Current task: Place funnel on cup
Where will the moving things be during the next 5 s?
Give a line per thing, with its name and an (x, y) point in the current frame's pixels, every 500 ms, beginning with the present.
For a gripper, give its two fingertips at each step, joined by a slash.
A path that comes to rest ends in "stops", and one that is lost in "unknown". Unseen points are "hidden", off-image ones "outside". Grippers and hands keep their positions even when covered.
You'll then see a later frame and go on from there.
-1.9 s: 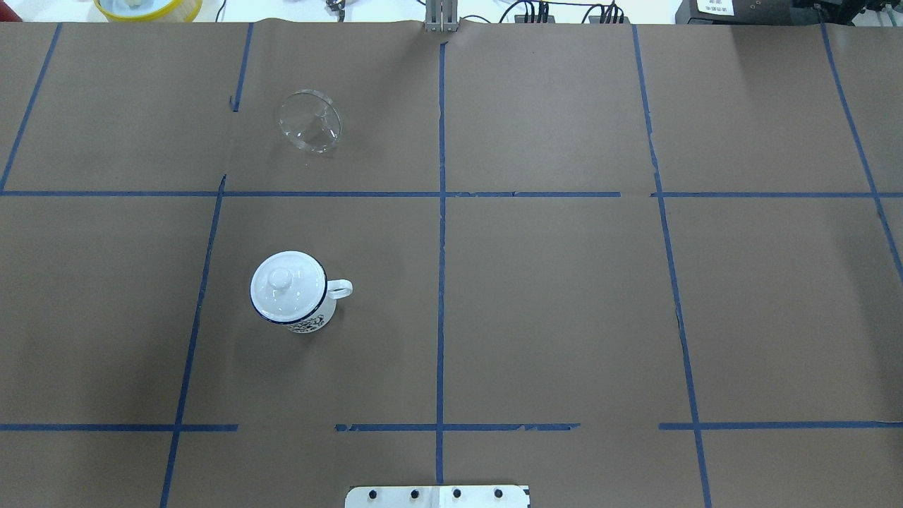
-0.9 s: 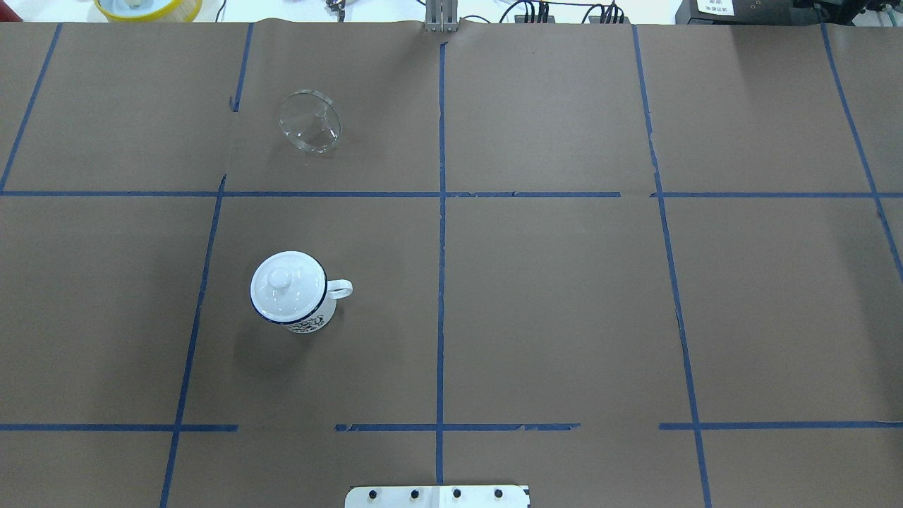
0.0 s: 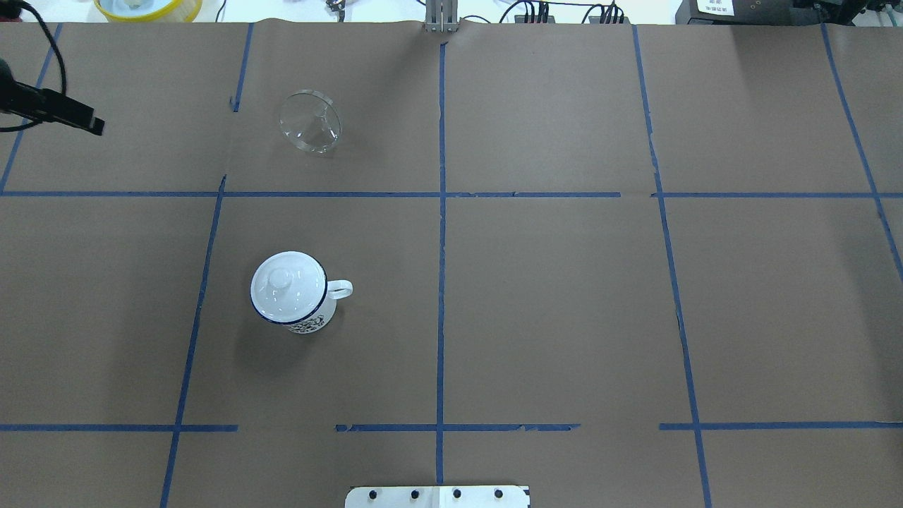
white round lid with knob: (288, 285) (288, 285) (288, 285) (288, 285) (288, 285) (280, 281) (261, 267) (215, 260) (200, 299) (211, 327) (217, 332)
robot's left gripper: (87, 137)/(141, 145) (202, 209)/(257, 207) (251, 272)/(310, 265) (256, 284)/(313, 278) (254, 285)/(309, 279) (268, 280)/(295, 277) (243, 256)/(267, 254) (178, 257)/(204, 256) (175, 309)/(197, 310) (194, 323)/(215, 323) (198, 328)/(220, 329)

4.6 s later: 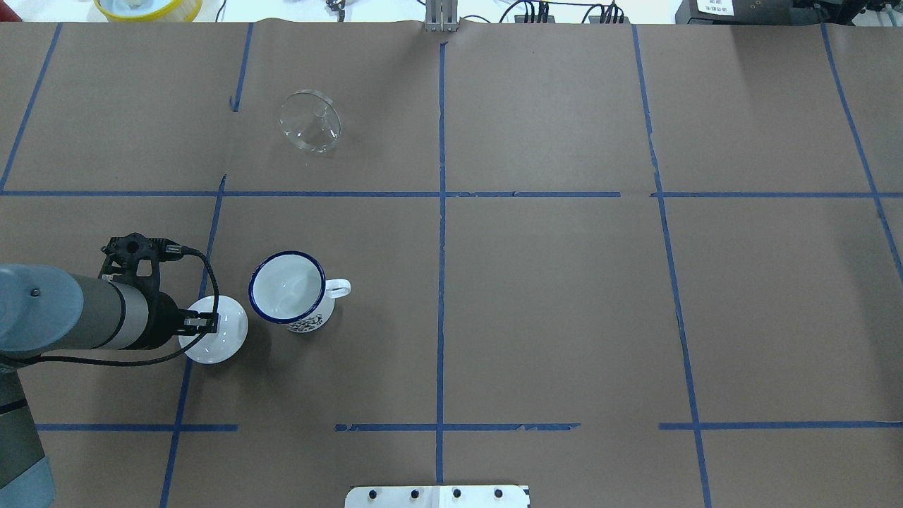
clear glass funnel: (310, 121) (310, 121) (310, 121) (310, 121) (310, 121) (310, 121) (310, 121) (309, 114) (304, 95) (298, 85) (285, 154)
robot's left gripper: (196, 324)/(216, 325) (192, 327)/(224, 329) (172, 297)/(228, 298) (204, 210)/(255, 186) (268, 147)/(291, 98) (295, 123)/(308, 75) (304, 120)/(316, 76) (312, 86)/(314, 78) (315, 52)/(316, 50) (310, 43)/(311, 41) (283, 159)/(285, 158)

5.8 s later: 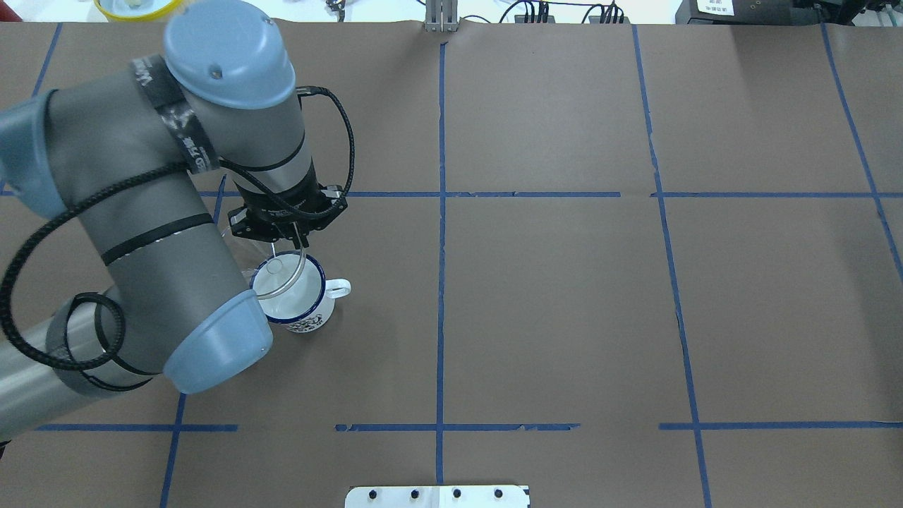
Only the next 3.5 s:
clear glass funnel: (264, 260) (276, 273) (284, 283) stops
robot's left gripper: (298, 241)/(300, 240) (312, 259)/(314, 258) (314, 269)/(316, 268) (313, 275)/(319, 273) (270, 250)/(320, 244) (117, 122)/(184, 130) outside outside

